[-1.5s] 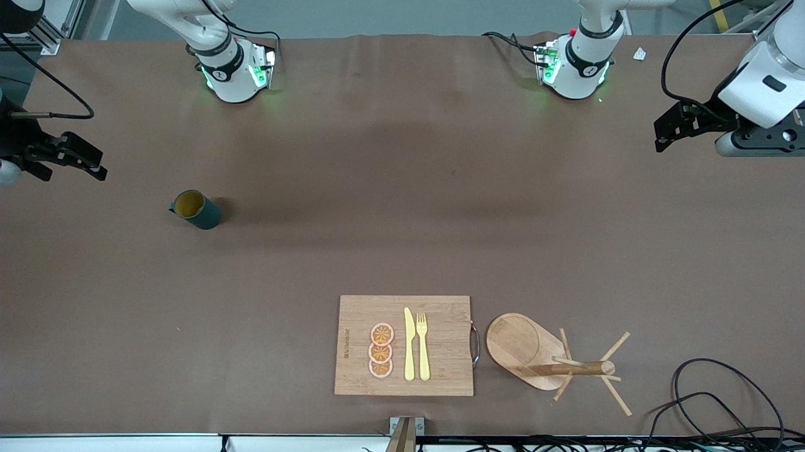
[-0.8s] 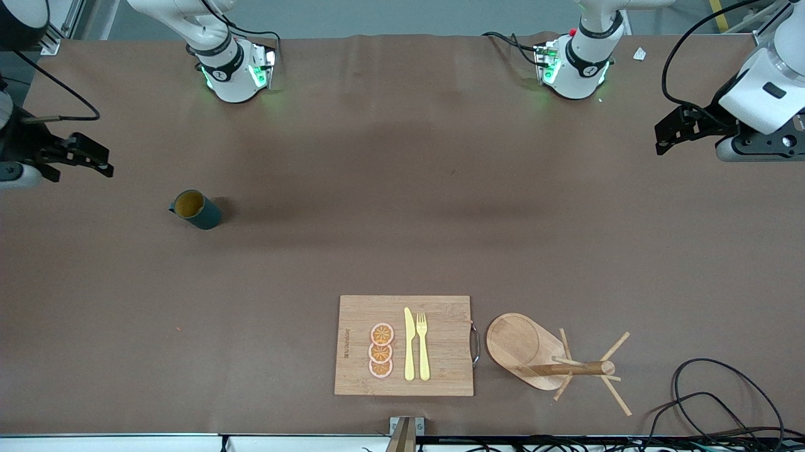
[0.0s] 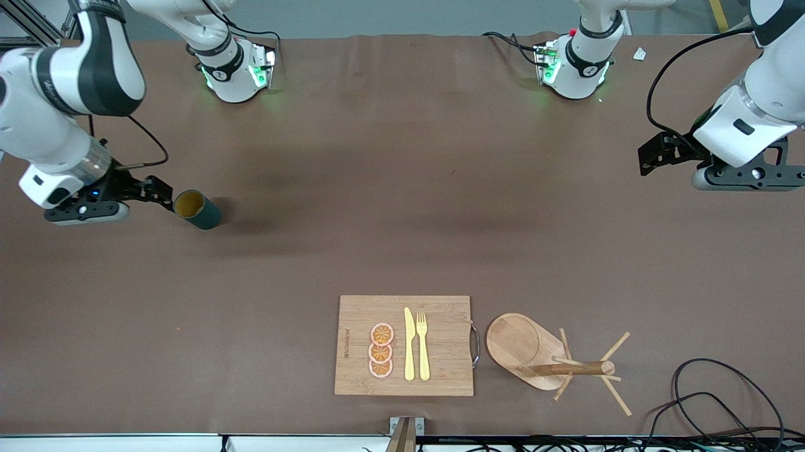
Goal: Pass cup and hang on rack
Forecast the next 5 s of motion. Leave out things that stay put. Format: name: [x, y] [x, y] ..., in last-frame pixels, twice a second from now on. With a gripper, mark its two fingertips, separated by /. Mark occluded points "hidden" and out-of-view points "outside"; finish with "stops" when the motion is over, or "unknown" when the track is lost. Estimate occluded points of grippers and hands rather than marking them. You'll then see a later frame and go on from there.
dark teal cup: [197, 208] [197, 208] [197, 208] [197, 208] [197, 208] [197, 208] [198, 209] [199, 209] [200, 210] [258, 193] [315, 183]
robot's left gripper: [643, 172]/[695, 173] [635, 172]/[687, 174] [634, 172]/[686, 174] [634, 172]/[686, 174] [635, 172]/[687, 175] [633, 175]/[684, 177] [633, 176]/[685, 179] [630, 183]/[682, 185] stops
robot's right gripper: [128, 211]/[169, 207] [170, 210]/[208, 207] [181, 206]/[216, 204] [184, 202]/[218, 201] [188, 203]/[221, 203] [190, 207]/[222, 207] [197, 208]/[218, 208] [205, 209]/[211, 209] [207, 208]/[209, 208] [251, 196]/[253, 197] [332, 179]/[333, 180]

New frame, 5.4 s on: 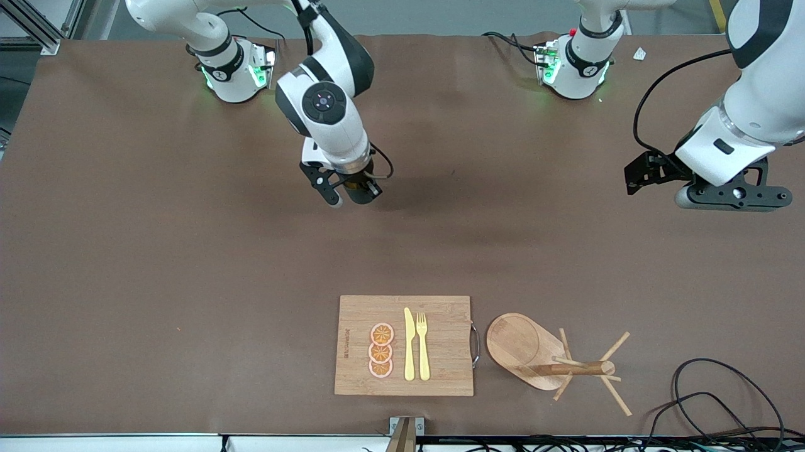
dark teal cup: [358, 186] [402, 190] [419, 191] stops
robot's left gripper: [630, 191]/[681, 194] [629, 192]/[680, 195] [626, 192]/[677, 195] [624, 192]/[675, 196] [624, 193]/[675, 197] [630, 194]/[681, 197] [643, 194]/[698, 197] [593, 179]/[645, 179] [498, 163]/[545, 155] [431, 154]/[469, 137] [402, 153]/[432, 134]
robot's right gripper: [366, 189]/[367, 191] [406, 197]/[407, 198] [423, 196]/[424, 198] [427, 199]/[428, 200] [428, 196]/[430, 199] [424, 188]/[435, 210] [391, 189]/[412, 218] [281, 199]/[320, 219] [134, 193]/[184, 203] [66, 187]/[118, 195] [36, 179]/[88, 186]

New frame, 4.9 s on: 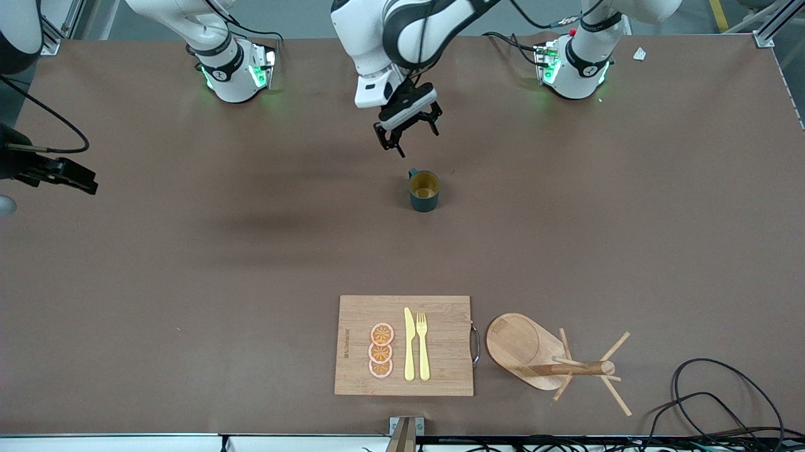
dark teal cup: [424, 191] [424, 191] [424, 191] [424, 191] [421, 194] [416, 198] [414, 206] [433, 235] [468, 274] [488, 307] [501, 330]
robot's left gripper: [404, 154]/[435, 134] [401, 152]/[430, 135] [400, 159]/[426, 147] [402, 173]/[425, 164] [408, 181]/[419, 176] [399, 186]/[406, 183] [392, 189]/[398, 184] [419, 226]/[423, 218] [471, 272]/[471, 262] [496, 306]/[497, 296] [505, 324]/[505, 315]
robot's right gripper: [40, 182]/[93, 189] [34, 177]/[87, 182] [35, 177]/[89, 181] [31, 175]/[84, 180] [18, 165]/[73, 171] [9, 164]/[64, 172] [7, 166]/[62, 173] [22, 168]/[73, 174] [28, 168]/[78, 174] [30, 168]/[80, 173] [14, 166]/[63, 174]

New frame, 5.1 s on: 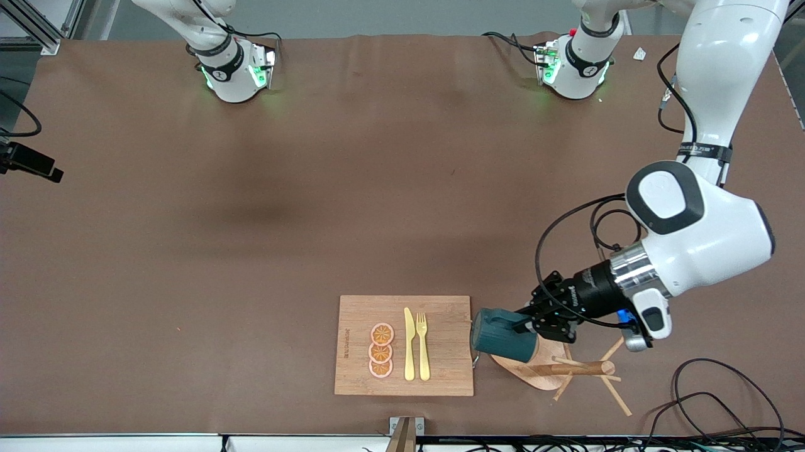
dark teal cup: [504, 334] [513, 342] [523, 350] [544, 358] [552, 361] [559, 364] [560, 364] [558, 359] stops
robot's left gripper: [514, 329]/[513, 319] [521, 338]/[520, 329] [535, 346]/[533, 336] [560, 355]/[557, 345] [567, 358]/[563, 348] [575, 361]/[571, 351] [577, 361]/[573, 351] [584, 369]/[573, 343] [591, 354]/[582, 314] [594, 273]/[625, 251] [635, 205]/[688, 199]
robot's right gripper: [8, 169]/[59, 177] [14, 173]/[68, 179] [14, 173]/[69, 180] [22, 171]/[76, 176] [26, 152]/[81, 157] [31, 132]/[86, 136] [32, 140]/[88, 144] [34, 142]/[90, 145] [40, 146]/[95, 147] [47, 146]/[100, 147] [50, 147]/[102, 147]

